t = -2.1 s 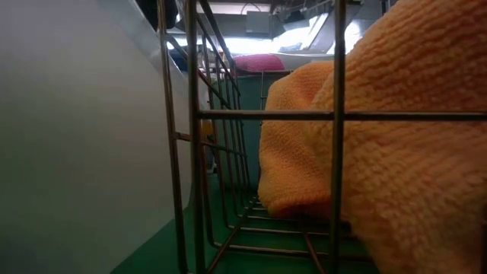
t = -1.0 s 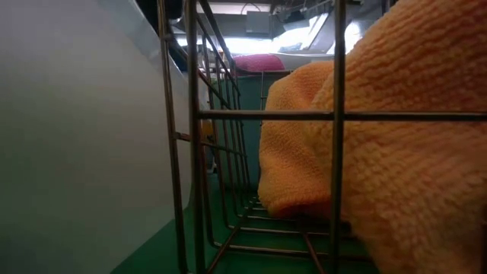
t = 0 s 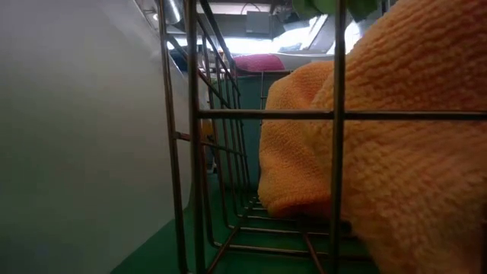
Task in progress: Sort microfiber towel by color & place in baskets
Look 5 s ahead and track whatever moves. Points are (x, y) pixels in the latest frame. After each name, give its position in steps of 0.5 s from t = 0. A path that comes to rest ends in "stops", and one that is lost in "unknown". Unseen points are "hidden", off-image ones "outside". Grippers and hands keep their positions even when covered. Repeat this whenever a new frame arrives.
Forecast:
green microfiber towel: (335, 6) (278, 8) (242, 11) (215, 14) (174, 12) (141, 11) hidden hidden hidden (38, 156) (38, 156)

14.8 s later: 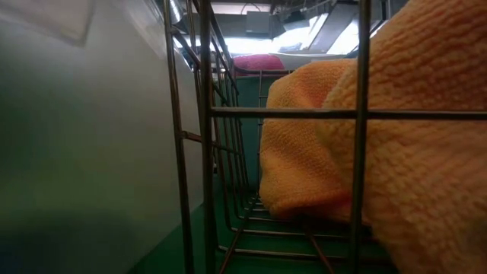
green microfiber towel: (38, 156) (38, 143) (38, 151) (38, 156) stops

